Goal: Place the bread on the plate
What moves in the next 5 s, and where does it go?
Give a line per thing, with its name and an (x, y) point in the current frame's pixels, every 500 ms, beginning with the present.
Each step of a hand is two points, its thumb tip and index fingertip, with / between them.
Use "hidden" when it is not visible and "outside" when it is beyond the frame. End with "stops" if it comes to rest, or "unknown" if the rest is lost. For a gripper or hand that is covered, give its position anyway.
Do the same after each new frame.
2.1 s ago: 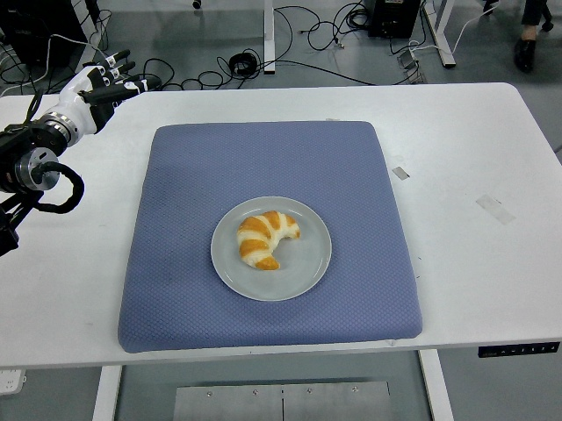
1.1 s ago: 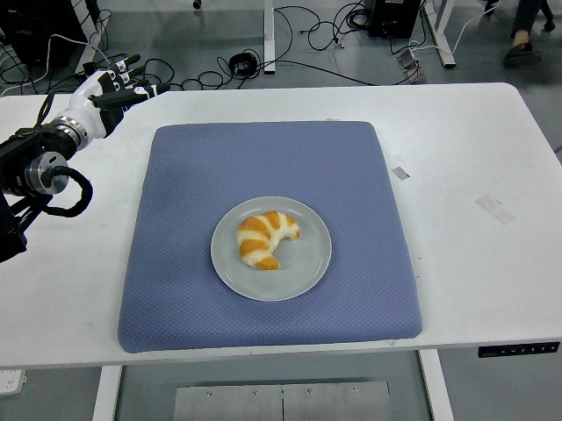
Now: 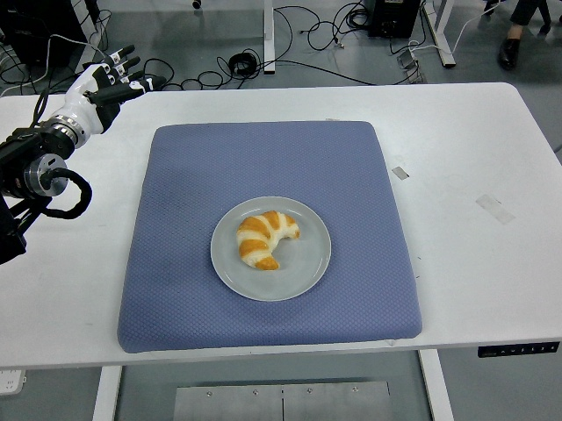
croissant bread: (266, 238) (266, 238) (266, 238) (266, 238) (266, 238) (266, 238) (266, 238) (226, 206) (186, 176) stops
black and white robot hand: (163, 81)/(133, 48) (157, 83)/(125, 53) (154, 84)/(121, 54) (152, 80)/(118, 46) (152, 79)/(118, 46) (153, 80)/(119, 46) (154, 84)/(120, 51) (155, 86)/(121, 55) (154, 87)/(120, 56) (154, 88)/(119, 56) (160, 85)/(127, 49)
human hand: outside outside outside outside outside (174, 40)/(177, 51) (220, 184)/(248, 191) (196, 191)/(223, 203) (175, 123)/(185, 134) (183, 76)/(190, 80) outside

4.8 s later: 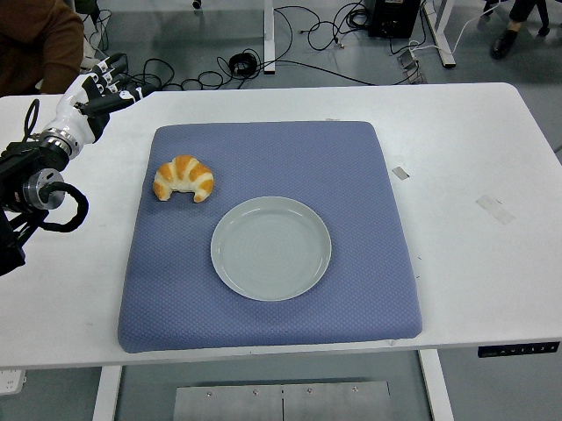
croissant bread: (184, 177) (184, 177) (184, 177) (184, 177) (184, 177) (184, 177) (185, 180) (190, 176) (222, 160) (262, 192) (281, 228)
black and white robot hand: (155, 88)/(120, 56) (168, 82)/(136, 40) (172, 109)/(160, 48) (162, 151)/(163, 86) (169, 175)/(172, 114) (184, 198)/(192, 142) (185, 200)/(194, 155) (188, 188)/(199, 153) (219, 172)/(231, 135) (257, 205)/(275, 167) (275, 239)/(296, 203)

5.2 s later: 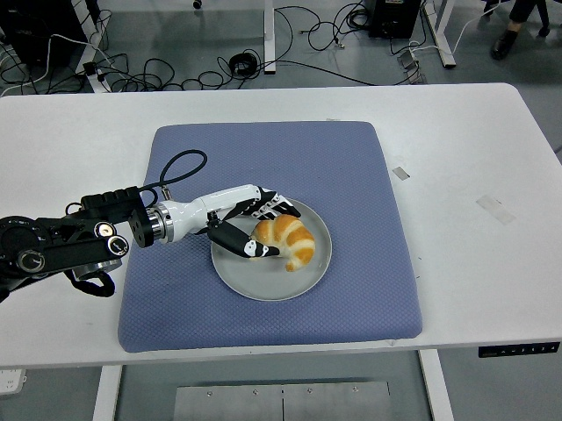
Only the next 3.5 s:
croissant bread: (284, 240) (282, 243) (284, 253) stops
black and white robot hand: (278, 252)/(299, 216) (276, 255)/(297, 217) (274, 241)/(295, 188) (275, 204)/(290, 136) (244, 145)/(240, 84) (206, 89)/(186, 35) (185, 64)/(158, 16) (170, 56)/(139, 10)

